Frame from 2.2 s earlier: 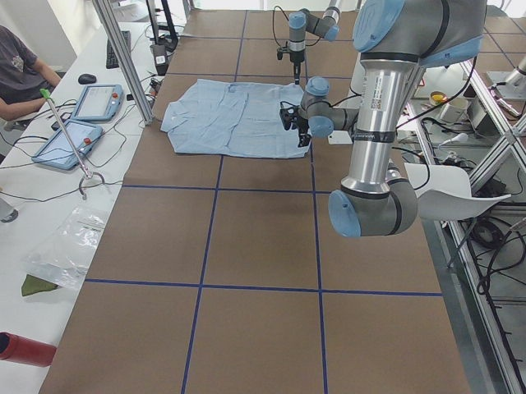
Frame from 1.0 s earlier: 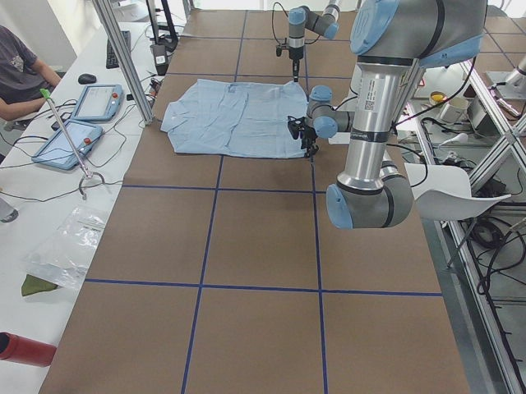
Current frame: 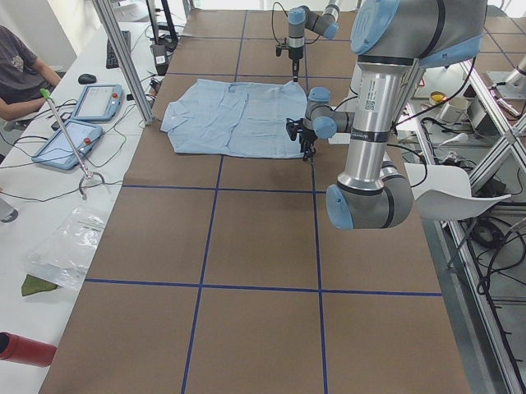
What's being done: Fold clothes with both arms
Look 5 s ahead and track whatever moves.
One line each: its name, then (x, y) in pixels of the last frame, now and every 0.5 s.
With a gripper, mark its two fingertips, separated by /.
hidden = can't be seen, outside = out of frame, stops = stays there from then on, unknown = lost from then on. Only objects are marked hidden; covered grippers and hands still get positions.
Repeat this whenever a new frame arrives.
robot's left gripper: (304, 161)/(302, 154) (304, 159)/(302, 154) (304, 158)/(302, 154) (299, 153)/(299, 153) (298, 144)/(298, 144) (290, 145)/(290, 145) (287, 148)/(287, 148) (286, 147)/(286, 147) (289, 143)/(289, 143) (293, 135)/(293, 135) (296, 132)/(296, 132)
robot's right gripper: (295, 82)/(295, 82) (295, 82)/(295, 82) (295, 82)/(295, 81) (293, 80)/(293, 80) (289, 73)/(289, 73) (287, 70)/(287, 70) (284, 68)/(284, 68) (282, 66)/(282, 66) (283, 63)/(283, 63) (285, 62)/(285, 62) (287, 59)/(287, 59)

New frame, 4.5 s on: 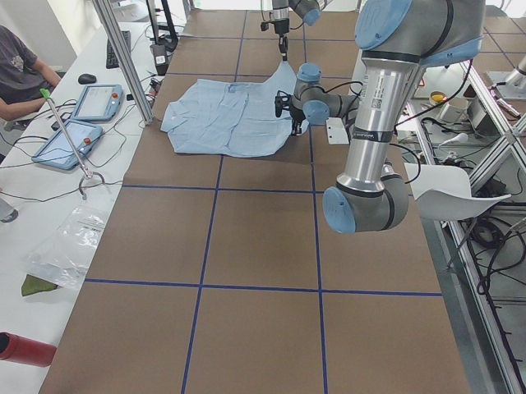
robot's left gripper: (293, 135)/(293, 135) (296, 132)/(296, 132) (302, 129)/(302, 129) (305, 125)/(305, 125) (303, 128)/(303, 128) (297, 130)/(297, 130) (294, 132)/(294, 132) (293, 132)/(293, 132) (291, 133)/(291, 133) (290, 133)/(290, 133) (286, 130)/(286, 130)
robot's right gripper: (285, 61)/(285, 61) (287, 59)/(287, 59) (287, 57)/(287, 57) (287, 56)/(287, 56) (284, 55)/(284, 55) (282, 55)/(282, 55) (282, 55)/(282, 55) (281, 54)/(281, 54) (280, 53)/(280, 53) stops

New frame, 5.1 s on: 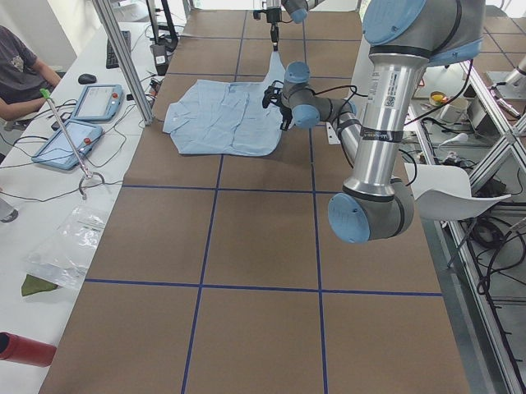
light blue shirt: (230, 113) (225, 114) (219, 115) (212, 114) (210, 115) (209, 115) stops
robot's left gripper: (285, 129)/(285, 129) (268, 122)/(268, 122) (241, 124)/(241, 124) (215, 127)/(215, 127) (200, 135)/(200, 135) (193, 142)/(193, 142) (188, 144)/(188, 144) (185, 144)/(185, 144) stops
robot's right gripper: (276, 52)/(276, 52) (262, 48)/(262, 48) (242, 49)/(243, 49) (224, 50)/(224, 50) (209, 54)/(209, 54) (200, 61)/(200, 61) (203, 69)/(203, 69) (204, 70)/(204, 70) (201, 69)/(201, 69) stops

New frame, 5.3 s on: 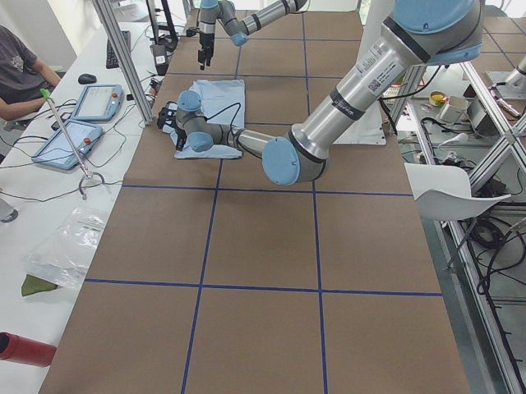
light blue shirt: (207, 119) (207, 119) (207, 119) (207, 119) (209, 117) (222, 111) (252, 99) (270, 93) (275, 92) (280, 92) (281, 92)
robot's left gripper: (181, 149)/(183, 140) (180, 151)/(185, 133) (181, 150)/(186, 133) (181, 150)/(186, 133) (181, 151)/(186, 134) (182, 154)/(187, 137) (185, 155)/(189, 137) (186, 154)/(190, 136) (192, 147)/(196, 129) (233, 132)/(231, 113) (262, 126)/(258, 110)
robot's right gripper: (203, 71)/(208, 68) (225, 76)/(229, 72) (236, 83)/(240, 78) (238, 83)/(239, 82) (239, 81)/(239, 81) (262, 69)/(262, 69) (299, 60)/(299, 60) (331, 64)/(331, 64) (323, 66)/(320, 66) (285, 52)/(282, 54) (266, 47)/(265, 48)

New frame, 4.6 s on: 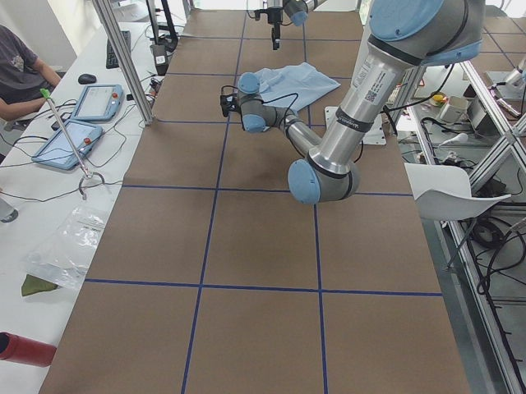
robot's left gripper: (244, 128)/(241, 110) (265, 127)/(260, 112) (265, 130)/(260, 116) (264, 130)/(260, 119) (263, 127)/(261, 123) (262, 128)/(261, 124) stops
robot's right gripper: (277, 49)/(275, 51) (264, 46)/(264, 48) stops

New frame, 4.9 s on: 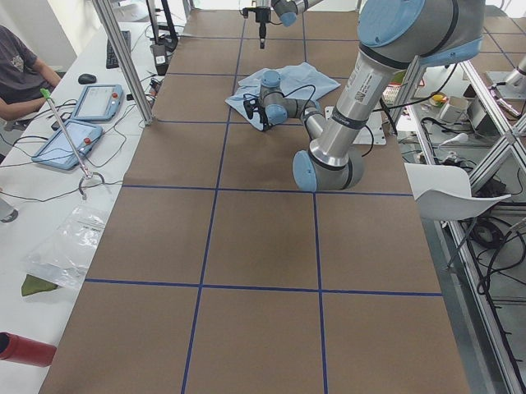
light blue shirt: (281, 92) (278, 96) (274, 99) (266, 105) (246, 114) (243, 115) stops
robot's left gripper: (265, 131)/(262, 123) (265, 127)/(263, 124) (254, 125)/(254, 125) (218, 131)/(218, 131) (191, 131)/(191, 131) (185, 128)/(185, 128) (183, 132)/(183, 124) (184, 124)/(185, 108) (209, 128)/(208, 111) (267, 137)/(262, 119) (295, 141)/(288, 125)

